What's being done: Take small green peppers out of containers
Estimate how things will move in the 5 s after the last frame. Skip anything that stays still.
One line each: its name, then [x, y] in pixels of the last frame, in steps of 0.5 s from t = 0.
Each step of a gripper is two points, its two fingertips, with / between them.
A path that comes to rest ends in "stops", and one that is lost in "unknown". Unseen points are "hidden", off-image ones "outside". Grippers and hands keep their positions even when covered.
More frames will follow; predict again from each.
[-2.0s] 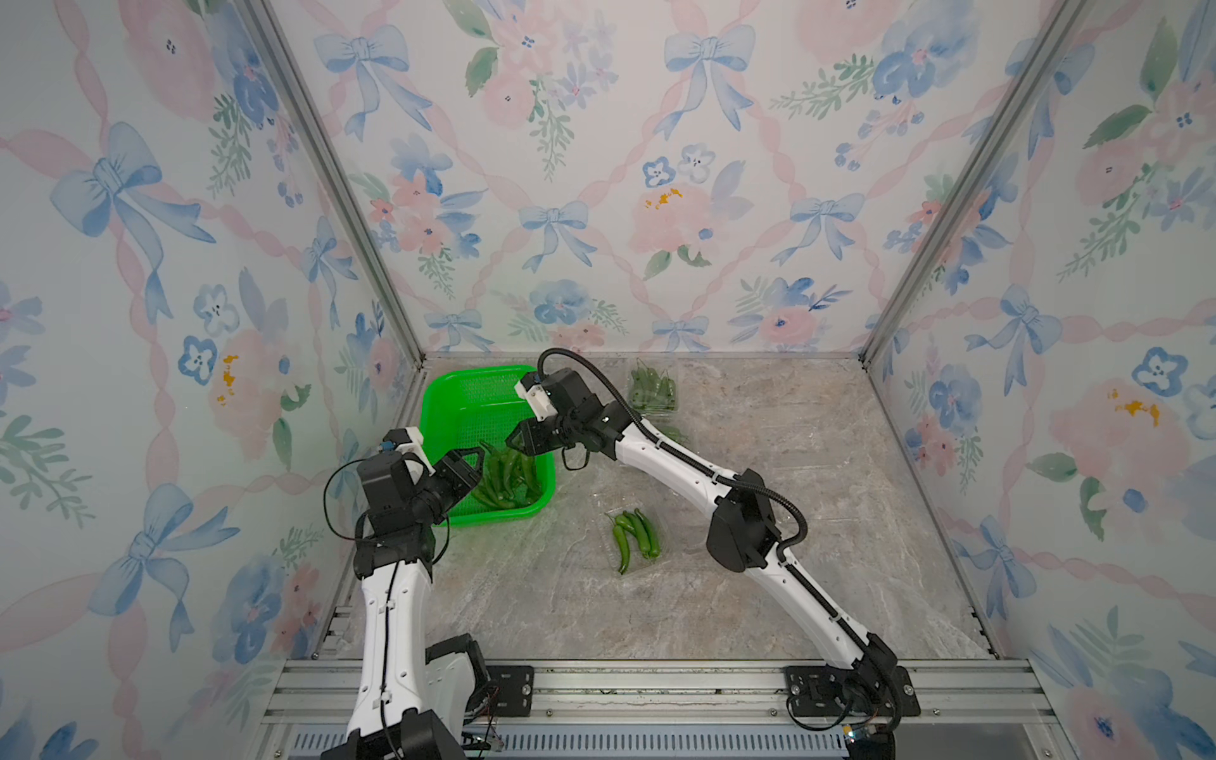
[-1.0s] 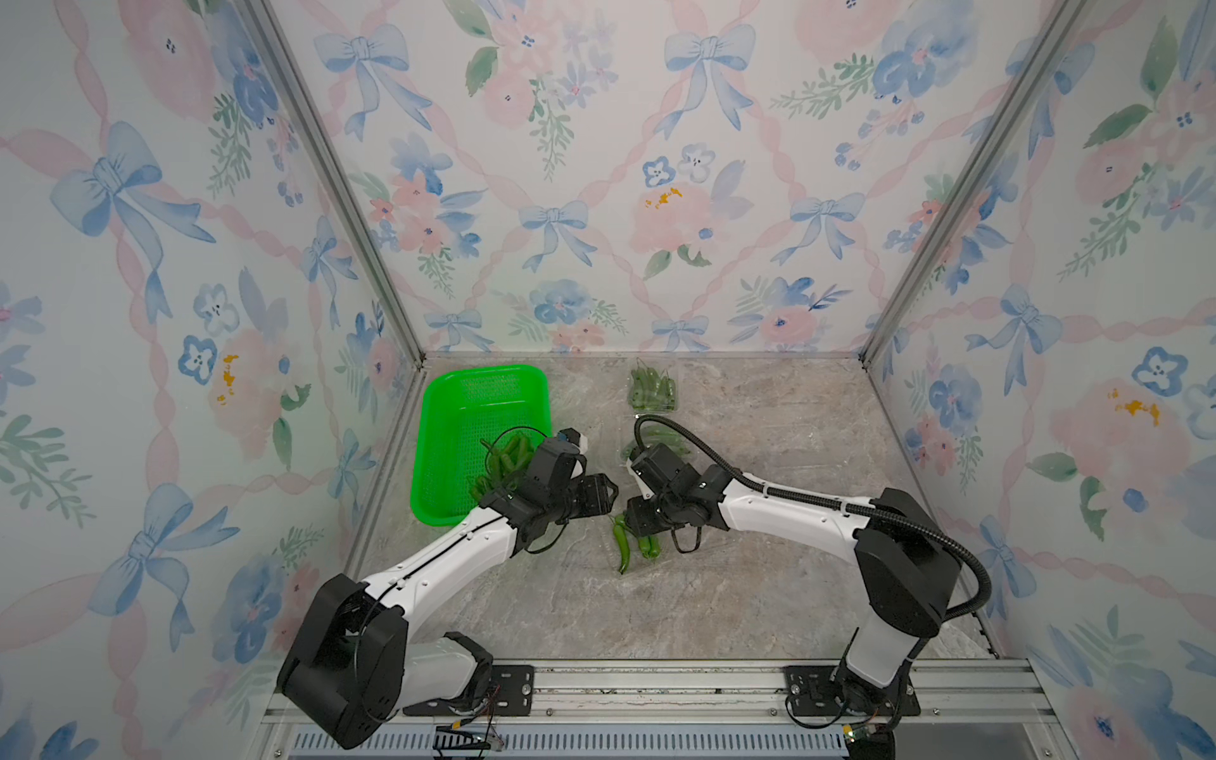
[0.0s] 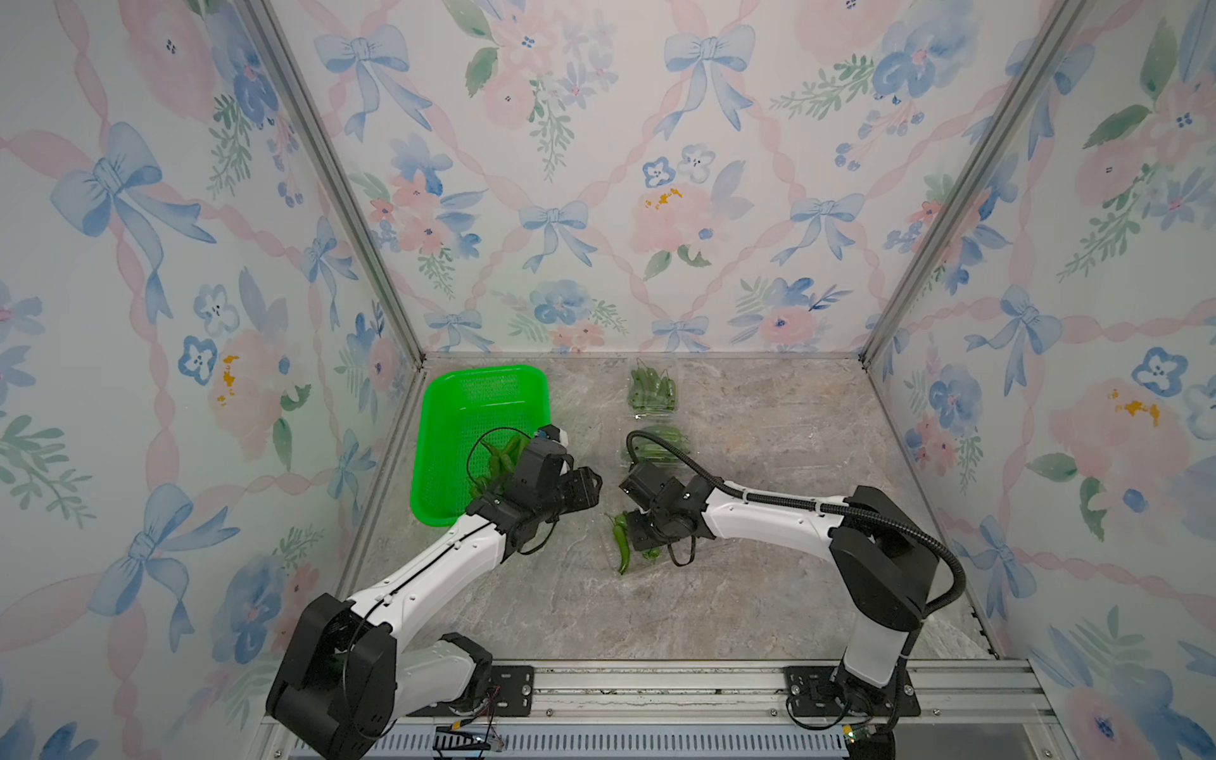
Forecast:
small green pepper: [650, 532] [648, 532] [638, 517] [581, 448] [533, 455] [509, 469] [509, 471] [509, 471] [509, 471] hidden hidden
robot's left gripper: [579, 487]/[601, 481] [571, 483]/[593, 476] [550, 466]/[571, 458] [496, 453]/[514, 440] [482, 471]/[499, 457] [489, 482]/[505, 469] [554, 484]/[574, 476] [580, 503]/[603, 497] [569, 500]/[591, 493] [557, 501]/[579, 493] [544, 494]/[566, 484]
robot's right gripper: [632, 537]/[647, 533] [638, 539]/[646, 536] [633, 520]/[641, 518] [576, 453]/[584, 451] [496, 431]/[502, 428] [505, 456]/[522, 451] [598, 474]/[617, 466] [628, 528]/[644, 522] [625, 548]/[639, 542] stops

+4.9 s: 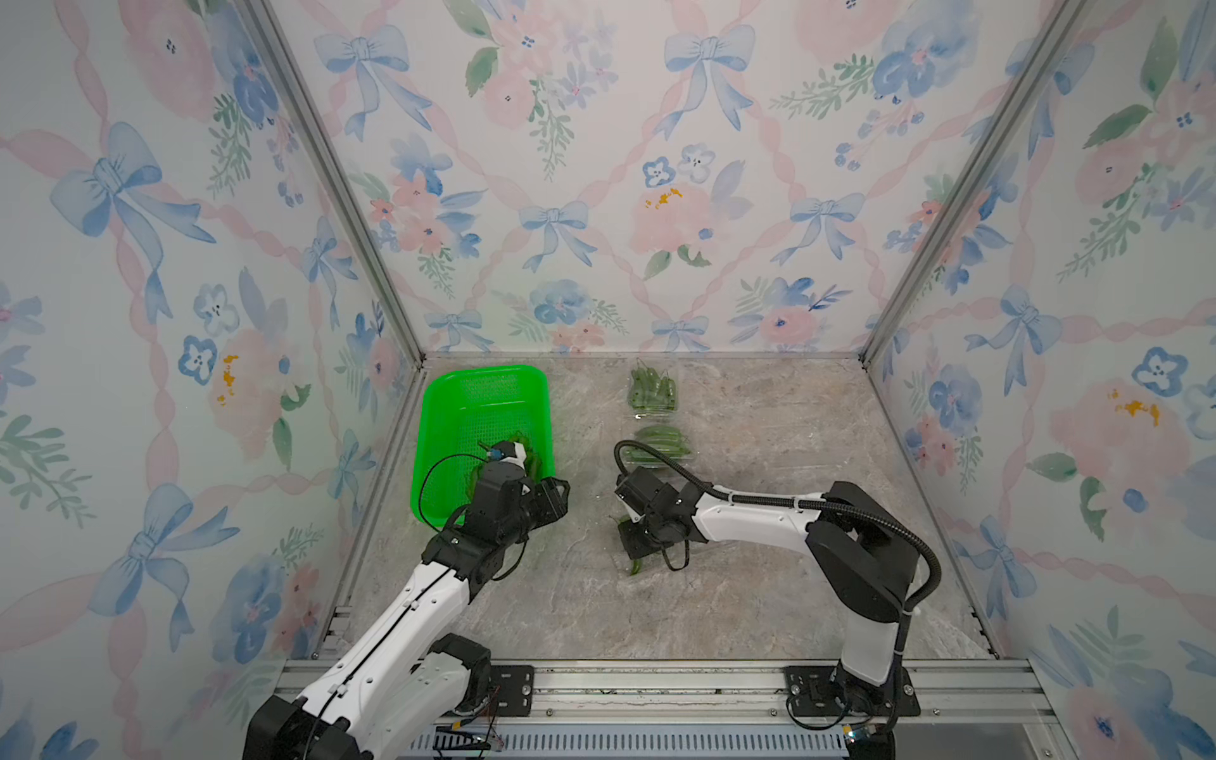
small green pepper: [631, 545] [611, 511] [566, 465] [527, 468] [518, 471] hidden hidden hidden hidden hidden hidden
small green pepper: [633, 534] [609, 496] [563, 449] [519, 453] [508, 459] [507, 460] [507, 460] [507, 460] [507, 460] [507, 460] hidden
clear plastic container: [631, 528] [631, 528] [631, 528] [631, 528] [631, 528] [631, 528] [636, 528] [645, 528] [656, 528] [673, 528] [711, 522]
robot's left gripper: [546, 495]/[568, 486] [529, 487]/[550, 476] [489, 473]/[508, 458] [486, 479]/[505, 463] [495, 488]/[514, 473] [560, 505]/[583, 497] [578, 481]/[602, 474] [584, 471]/[609, 465] [590, 461]/[614, 456] [594, 455]/[618, 450] [597, 452]/[622, 447]
robot's right gripper: [626, 546]/[634, 543] [621, 524]/[628, 521] [557, 454]/[563, 451] [510, 456]/[516, 453] [511, 462]/[529, 453] [614, 459]/[634, 450] [665, 517]/[689, 509] [656, 525]/[681, 516] [661, 530]/[678, 523] [680, 525]/[694, 519] [726, 523]/[741, 520]

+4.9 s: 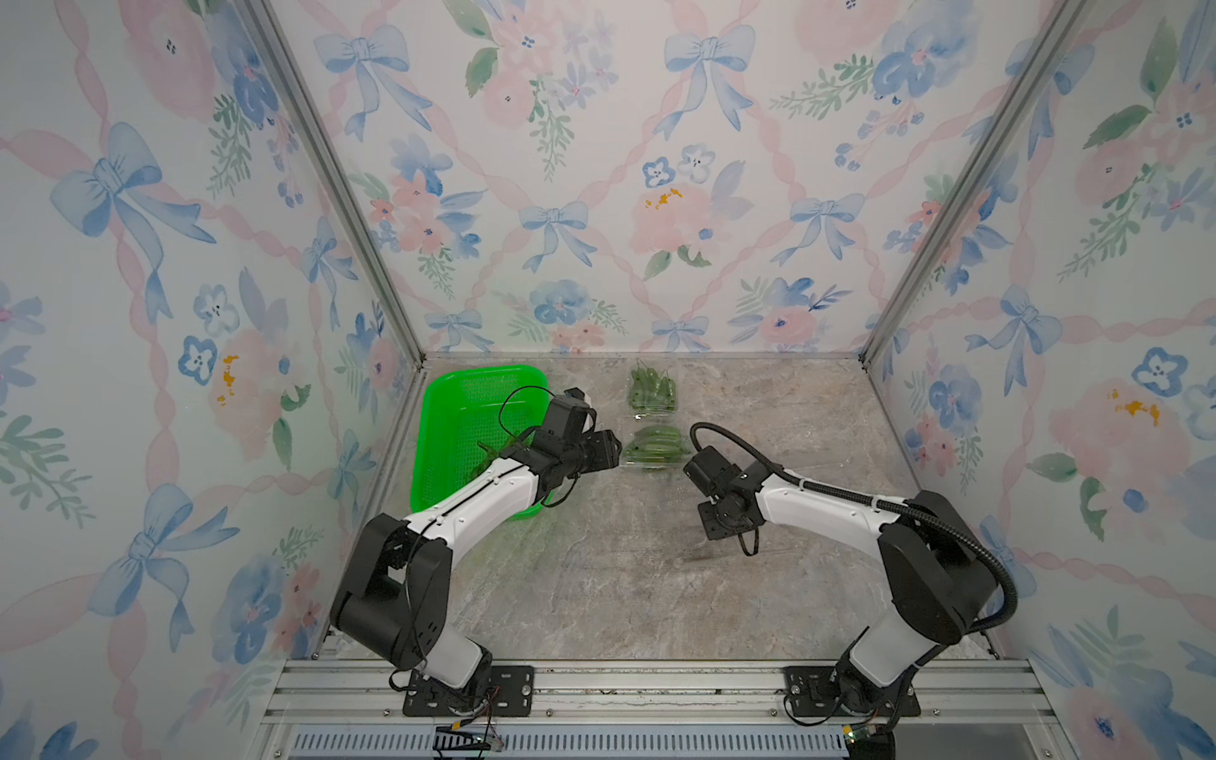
clear plastic container: [703, 524] [741, 515] [760, 507] stops
clear clamshell of green peppers: [657, 445] [657, 445] [657, 445] [657, 445] [657, 445] [652, 446] [644, 452] [636, 465] stops
robot's left gripper: [597, 452]/[621, 447] [598, 449]/[622, 444] [595, 449]/[618, 443] [596, 452]/[619, 446] [603, 446]/[626, 440] [612, 449]/[634, 443] [605, 462]/[626, 455] [593, 491]/[613, 484] [586, 512]/[607, 505] [583, 509]/[605, 502] [582, 490]/[605, 483]
robot's right gripper: [718, 525]/[732, 520] [756, 513]/[771, 510] [774, 509]/[793, 507] [740, 478]/[771, 477] [683, 435]/[707, 442] [669, 429]/[691, 438] [661, 447]/[682, 454] [653, 467]/[675, 471] [654, 483]/[678, 486] [655, 483]/[679, 486] [661, 476]/[689, 478]

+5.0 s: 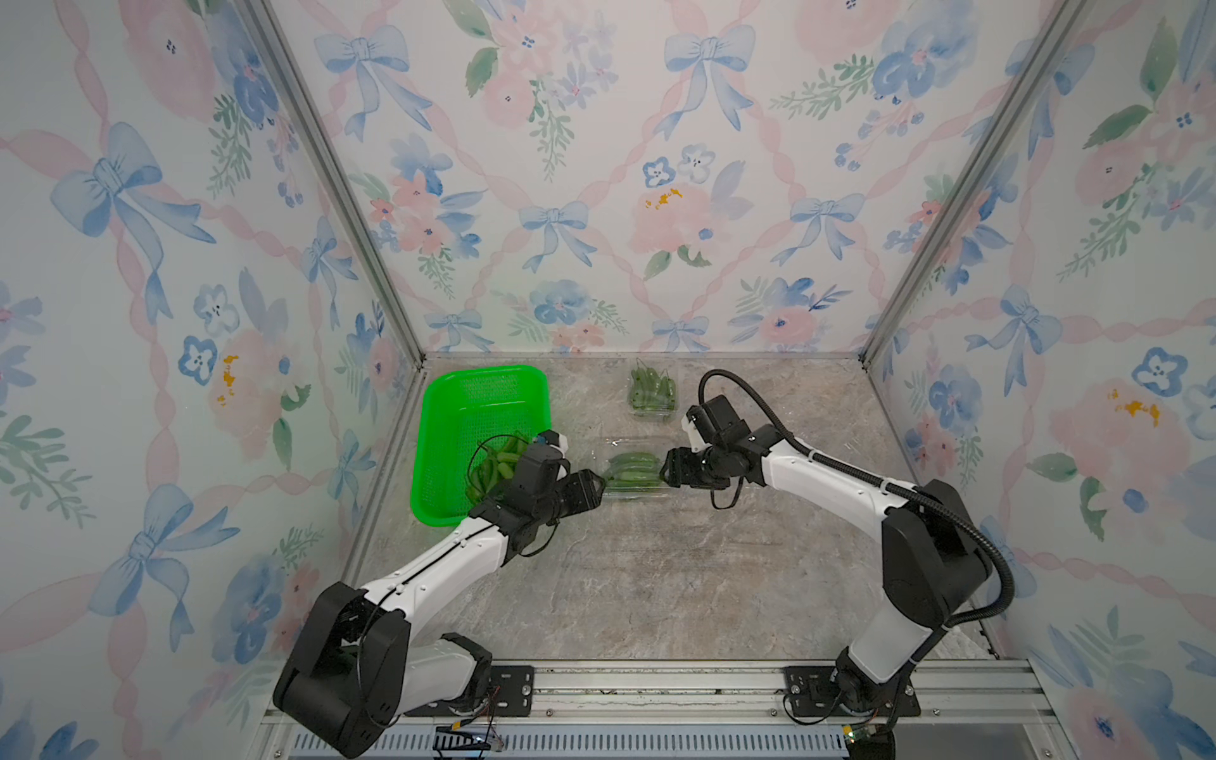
clear clamshell of green peppers: [633, 469] [633, 469] [631, 471] [637, 481] [644, 490] [640, 496] [637, 502] stops
robot's left gripper: [582, 490]/[605, 483] [600, 420]/[623, 415] [608, 431]/[628, 427] [603, 455]/[623, 451] [603, 479]/[624, 475] [603, 510]/[624, 505] [601, 525]/[622, 521] [578, 530]/[597, 523] [582, 523]/[599, 516] [589, 512]/[605, 506] [584, 511]/[599, 504]
robot's right gripper: [661, 476]/[689, 478] [648, 509]/[673, 515] [642, 495]/[663, 507] [657, 476]/[677, 491] [657, 457]/[678, 471] [642, 461]/[665, 469] [638, 484]/[661, 487] stops

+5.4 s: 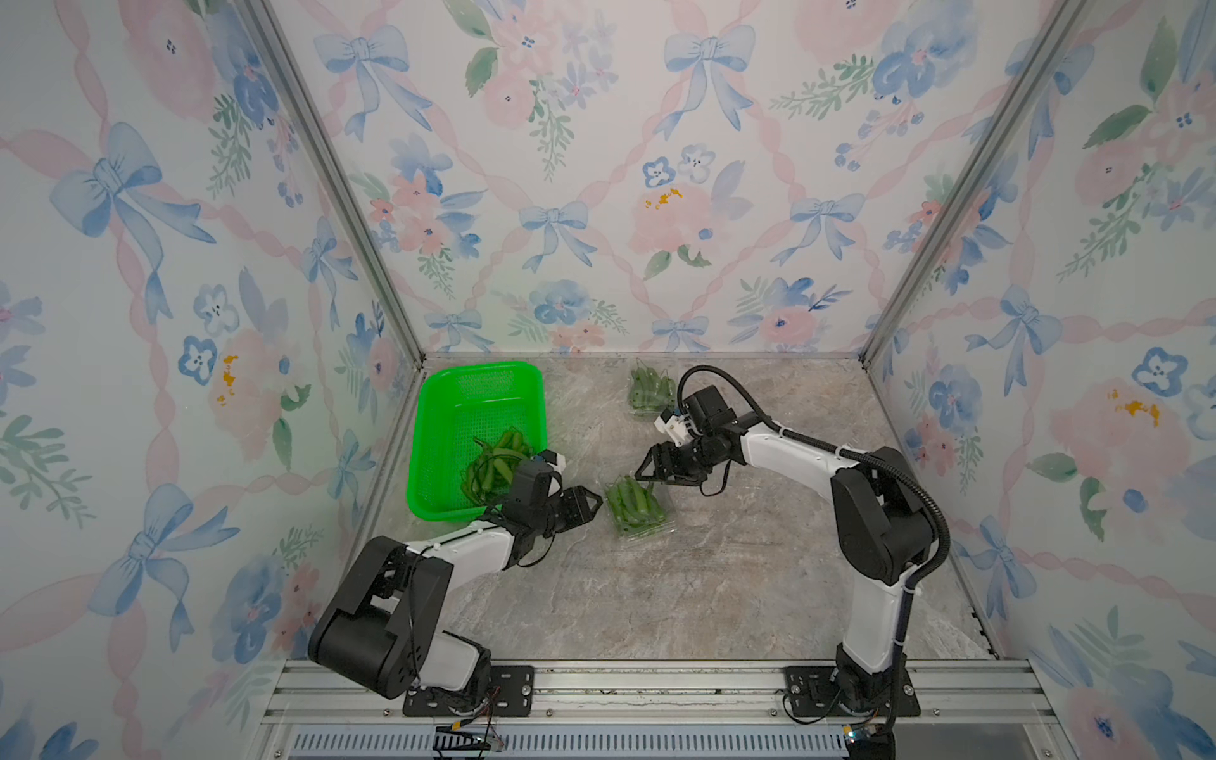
robot's right gripper: [637, 478]/[659, 482] [634, 480]/[656, 484] [629, 485]/[651, 489] [635, 483]/[658, 487] [647, 481]/[675, 477] [610, 515]/[639, 500] [596, 512]/[624, 497] [595, 511]/[624, 498] [589, 535]/[618, 517] [589, 535]/[619, 515] [592, 521]/[619, 506]

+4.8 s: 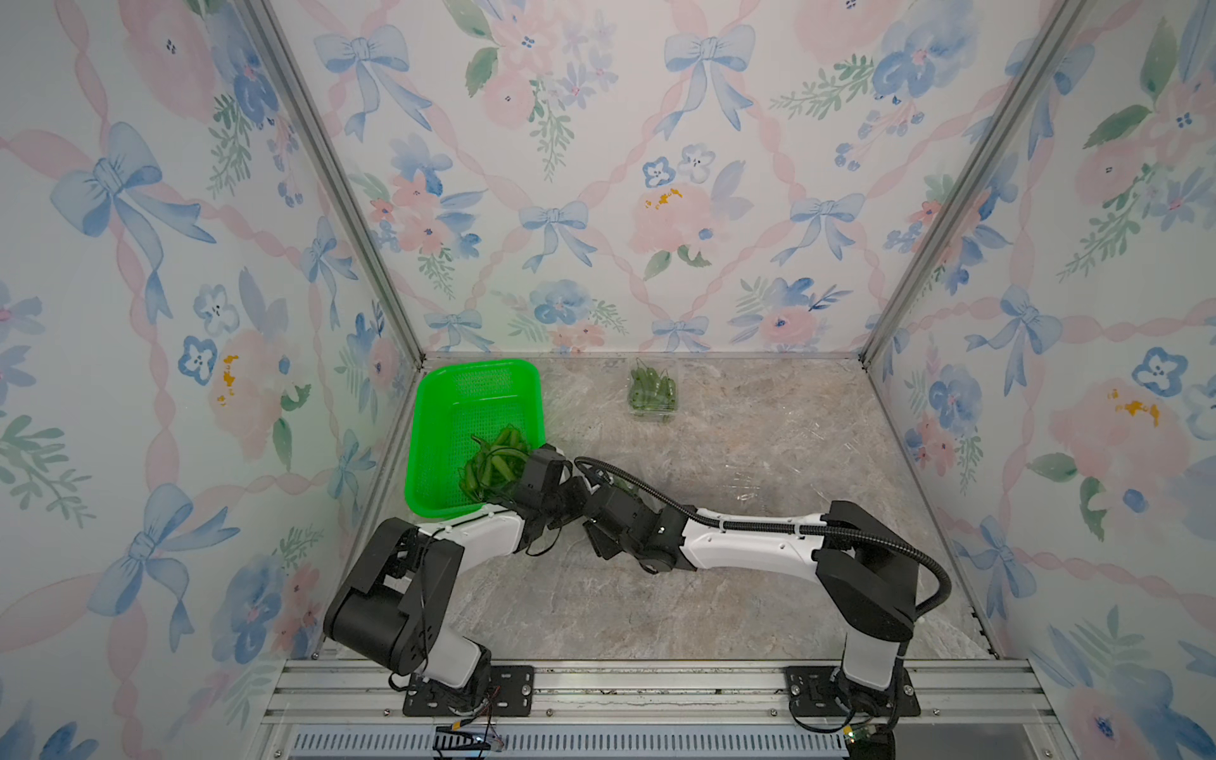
robot's left gripper: [591, 499]/[594, 497] [592, 499]/[594, 497] [592, 499]/[595, 498] [594, 500]/[595, 499] [596, 499]/[596, 499] [594, 498]/[595, 498] [588, 500]/[596, 496] [583, 493]/[598, 485] [565, 476]/[585, 469] [547, 483]/[567, 474] [545, 484]/[565, 475]
robot's right gripper: [591, 525]/[618, 509] [595, 518]/[619, 505] [597, 514]/[616, 506] [608, 511]/[610, 511] [617, 501]/[617, 501] [633, 469]/[634, 469] [652, 446]/[676, 442] [677, 430]/[708, 427] [631, 472]/[653, 463] [605, 497]/[620, 490] [606, 500]/[616, 496]

